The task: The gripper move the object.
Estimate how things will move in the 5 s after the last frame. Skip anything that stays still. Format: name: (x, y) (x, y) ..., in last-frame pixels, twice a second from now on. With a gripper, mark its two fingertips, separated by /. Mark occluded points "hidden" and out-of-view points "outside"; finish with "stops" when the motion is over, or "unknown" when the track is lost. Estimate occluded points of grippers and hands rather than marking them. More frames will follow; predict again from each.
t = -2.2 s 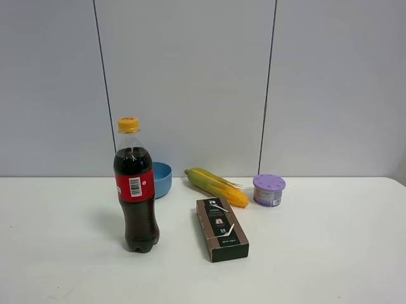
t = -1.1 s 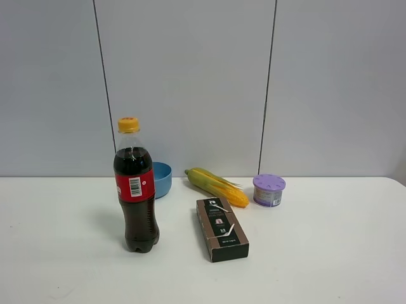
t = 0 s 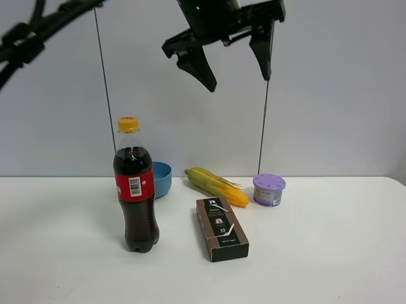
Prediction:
brown and black cardboard box: (221, 229) (221, 229) (221, 229) (221, 229) (221, 229) (221, 229) (221, 229) (225, 229) (229, 225) (228, 153) (164, 83)
black robot gripper: (213, 91)/(267, 80) (220, 148)/(273, 150) (208, 170)/(261, 173) (197, 193)/(250, 196) (188, 212)/(242, 216) (191, 220)/(244, 225) (194, 228)/(247, 233) (201, 231)/(246, 235) (208, 227)/(247, 231) (216, 164)/(259, 170) outside

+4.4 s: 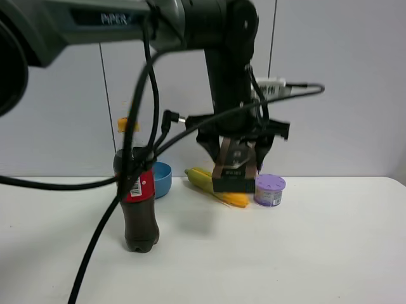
brown and black cardboard box: (236, 161) (172, 91) (107, 21) (86, 44) (78, 97) (73, 146) (81, 160) (88, 171) (89, 183) (90, 187) (91, 190)
black robot gripper: (216, 164)/(259, 170) outside outside outside outside (61, 147)/(90, 151) (69, 161)/(98, 164) (77, 172)/(104, 175) (79, 183)/(105, 186) (77, 183)/(106, 186) (65, 154)/(98, 158)

